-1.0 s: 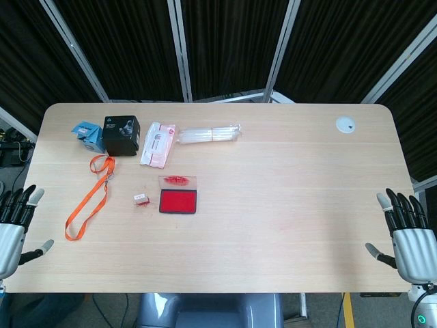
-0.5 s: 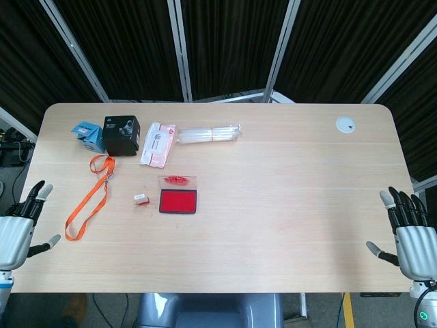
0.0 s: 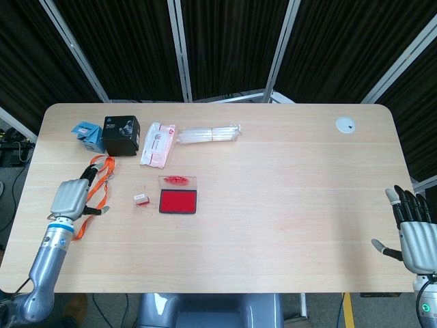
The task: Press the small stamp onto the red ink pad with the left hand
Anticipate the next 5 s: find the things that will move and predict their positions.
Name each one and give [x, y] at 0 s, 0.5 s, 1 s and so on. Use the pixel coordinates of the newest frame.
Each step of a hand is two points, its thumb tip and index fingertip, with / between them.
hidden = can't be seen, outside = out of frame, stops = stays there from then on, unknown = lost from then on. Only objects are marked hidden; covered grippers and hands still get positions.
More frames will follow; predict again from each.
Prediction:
small red and white stamp: [141, 200] [141, 200] [141, 200] [141, 199] [142, 199] [142, 197] [156, 195] [170, 197] stops
left robot hand: [109, 208]/[103, 164] [137, 204]/[133, 178] [144, 204]/[140, 186] [143, 202]/[141, 191] [143, 202]/[141, 193] [143, 201]/[141, 193] [156, 200]/[156, 189] [170, 201]/[171, 189] [171, 202]/[172, 191] stops
right robot hand: [372, 240]/[386, 189] [378, 238]/[394, 188] [380, 238]/[397, 188] [381, 237]/[398, 187] [382, 237]/[400, 187] [382, 237]/[400, 187] [384, 236]/[402, 186] [389, 235]/[410, 184] stops

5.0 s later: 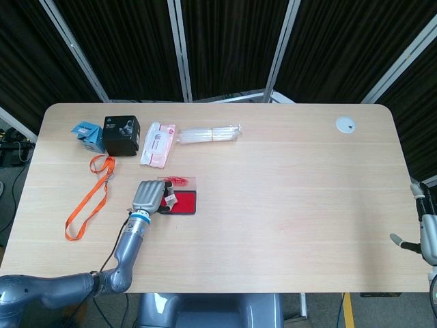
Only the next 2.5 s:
small red and white stamp: [171, 200] [152, 195] [144, 200] [143, 203] stops
left robot hand: [171, 204]/[171, 194] [153, 199]/[153, 189] [144, 204]/[144, 193] [143, 207]/[142, 197] [143, 212]/[143, 193] [129, 209]/[129, 180]

